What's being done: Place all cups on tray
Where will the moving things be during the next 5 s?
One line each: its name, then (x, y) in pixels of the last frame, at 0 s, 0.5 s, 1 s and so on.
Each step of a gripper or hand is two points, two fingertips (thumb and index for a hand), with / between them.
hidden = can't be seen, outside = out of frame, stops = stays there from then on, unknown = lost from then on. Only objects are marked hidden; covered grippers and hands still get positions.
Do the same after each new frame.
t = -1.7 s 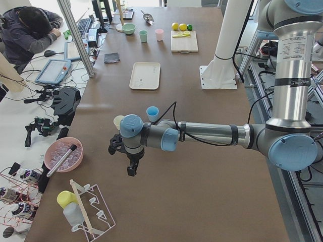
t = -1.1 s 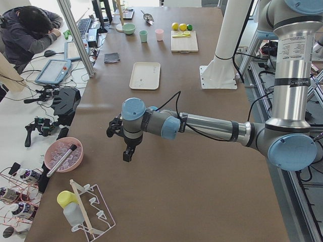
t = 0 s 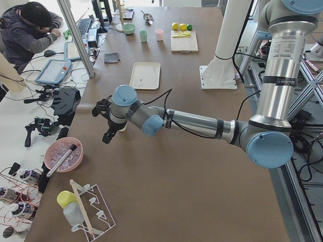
pale yellow cup: (120, 124) (120, 124) (120, 124) (120, 124) (121, 123) (122, 116) (123, 109) (124, 105) hidden (137, 80) (137, 80)
human hand on the left: (52, 30)/(57, 30) (52, 30)/(57, 30) (52, 30)/(57, 30) (52, 30)/(57, 30) (52, 30)/(57, 30) (52, 30)/(57, 30) (52, 30)/(57, 30) (52, 30)/(57, 30) (52, 30)/(57, 30) (50, 28)/(54, 28) (33, 16)/(36, 14)
human hand on the right: (43, 28)/(37, 28) (43, 28)/(37, 28) (43, 28)/(37, 27) (43, 28)/(37, 27) (43, 28)/(37, 27) (43, 28)/(37, 27) (43, 28)/(37, 27) (43, 28)/(37, 27) (43, 28)/(37, 27) (42, 26)/(36, 25) (36, 15)/(33, 12)
robot's left gripper: (108, 142)/(118, 129) (110, 132)/(117, 119) (107, 125)/(114, 114) (111, 128)/(117, 118) (113, 129)/(119, 119) (117, 129)/(121, 123) (120, 119)/(120, 118) (126, 99)/(126, 98) (135, 84)/(135, 84) (136, 83)/(137, 81) (132, 84)/(135, 74)
robot's right gripper: (152, 3)/outside (147, 14)/(147, 10) (146, 18)/(147, 14) stops

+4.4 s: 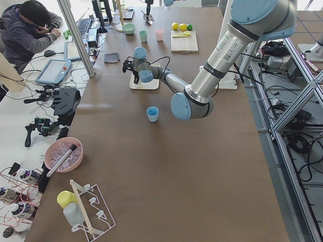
pink cup: (159, 34) (159, 34) (159, 34) (159, 34) (159, 34) (156, 37) (150, 43) (150, 49) (151, 54) (153, 59) (153, 62)
human hand on the left: (52, 30)/(57, 30) (36, 18)/(39, 16) (20, 7)/(22, 4) (25, 9)/(28, 7) (29, 11)/(35, 11) (29, 12)/(35, 12) (27, 12)/(34, 12) (27, 13)/(34, 13) (28, 13)/(34, 13) stops
human hand on the right: (42, 28)/(37, 27) (37, 17)/(33, 14) (31, 6)/(30, 1) (34, 6)/(35, 1) (35, 6)/(36, 2) (29, 9)/(25, 6) (29, 10)/(25, 6) (29, 10)/(25, 7) (29, 9)/(26, 5) (30, 8)/(28, 4) (32, 9)/(30, 5)
robot's left gripper: (136, 83)/(137, 82) (133, 84)/(136, 75) (123, 85)/(127, 74) (116, 91)/(122, 80) (115, 94)/(121, 82) (112, 96)/(118, 85) (107, 108)/(115, 96) (110, 117)/(117, 105) (110, 118)/(117, 106) (110, 118)/(117, 106) (115, 119)/(122, 106)
robot's right gripper: (147, 20)/(147, 15) (147, 20)/(147, 16) (152, 23)/(152, 19) (158, 29)/(158, 24) (159, 32)/(158, 29) (156, 32)/(156, 32) (151, 38)/(151, 38) (152, 49)/(152, 49) (154, 56)/(154, 55) (154, 58)/(155, 56) (148, 51)/(151, 47)

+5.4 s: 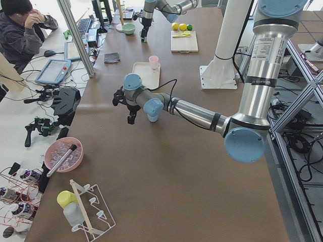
blue cup: (152, 114) (152, 114) (152, 114) (152, 107) (152, 95) (151, 82) (151, 78) stops
human hand on the right: (33, 14)/(30, 11) (35, 10)/(32, 7) (37, 6)/(34, 3) (38, 4)/(34, 1) (38, 4)/(34, 1) (38, 4)/(34, 1) (38, 5)/(34, 1) (38, 6)/(35, 3) stops
robot's left gripper: (133, 123)/(138, 110) (147, 123)/(150, 111) (150, 123)/(153, 113) (153, 116)/(153, 115) (148, 101)/(148, 101) (150, 84)/(150, 84) (151, 79)/(151, 79) (150, 79)/(151, 77) (143, 83)/(145, 73) (131, 96)/(135, 86) (130, 100)/(135, 90)
robot's right gripper: (142, 41)/(145, 36) (140, 26)/(140, 21) (142, 22)/(142, 17) (142, 22)/(142, 17) (143, 25)/(142, 21) (142, 25)/(142, 21) (140, 25)/(140, 21) (140, 25)/(140, 21) (139, 26)/(140, 22) (142, 32)/(142, 27) (144, 36)/(144, 33)

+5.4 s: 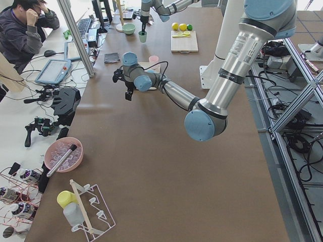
green cup: (143, 37) (141, 47) (140, 57) (142, 63) stops
human hand on the left: (31, 11)/(34, 11) (31, 11)/(35, 11) (31, 11)/(37, 12) (33, 14)/(40, 14) (34, 15)/(41, 15) (35, 16)/(42, 15) (35, 17)/(43, 15) (35, 17)/(42, 14) (35, 16)/(41, 14) (34, 15)/(40, 14) (33, 14)/(39, 14)
human hand on the right: (39, 7)/(35, 4) (41, 6)/(40, 2) (43, 4)/(45, 0) (45, 11)/(47, 5) (44, 11)/(47, 6) (44, 11)/(46, 6) (43, 12)/(45, 7) (43, 12)/(45, 7) (43, 12)/(44, 7) (42, 14)/(42, 10) (42, 16)/(41, 13)
robot's left gripper: (130, 100)/(135, 90) (128, 104)/(133, 94) (113, 122)/(121, 111) (111, 126)/(119, 115) (111, 126)/(120, 115) (112, 126)/(121, 114) (113, 126)/(121, 114) (107, 132)/(116, 119) (109, 155)/(120, 140) (127, 179)/(137, 162) (136, 186)/(145, 168)
robot's right gripper: (143, 35)/(143, 35) (140, 43)/(140, 43) (142, 58)/(142, 58) (143, 63)/(144, 61) (141, 61)/(144, 56) (138, 56)/(142, 51) (138, 46)/(141, 41) (141, 29)/(142, 24) (148, 10)/(148, 6) (160, 1)/outside (164, 3)/outside

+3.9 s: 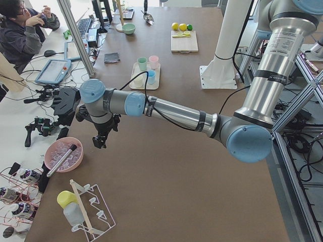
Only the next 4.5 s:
human hand on the left: (35, 17)/(41, 14) (34, 15)/(40, 14) (33, 14)/(39, 14) (33, 14)/(39, 14) (34, 15)/(40, 16) outside outside (57, 29)/(63, 31) stops
human hand on the right: (43, 12)/(44, 7) (42, 13)/(43, 9) (42, 15)/(41, 12) (43, 19)/(42, 18) (44, 24)/(46, 26) (51, 28)/(56, 28) (53, 30)/(58, 31) (46, 34)/(46, 37) (42, 35)/(40, 39) (42, 35)/(40, 39)
robot's left gripper: (105, 148)/(116, 133) (123, 175)/(133, 157) (135, 186)/(143, 168) (136, 185)/(145, 167) (135, 183)/(145, 165) stops
robot's right gripper: (146, 15)/(145, 11) (157, 1)/outside (164, 2)/outside (163, 4)/(162, 0) (163, 5)/(163, 1) stops

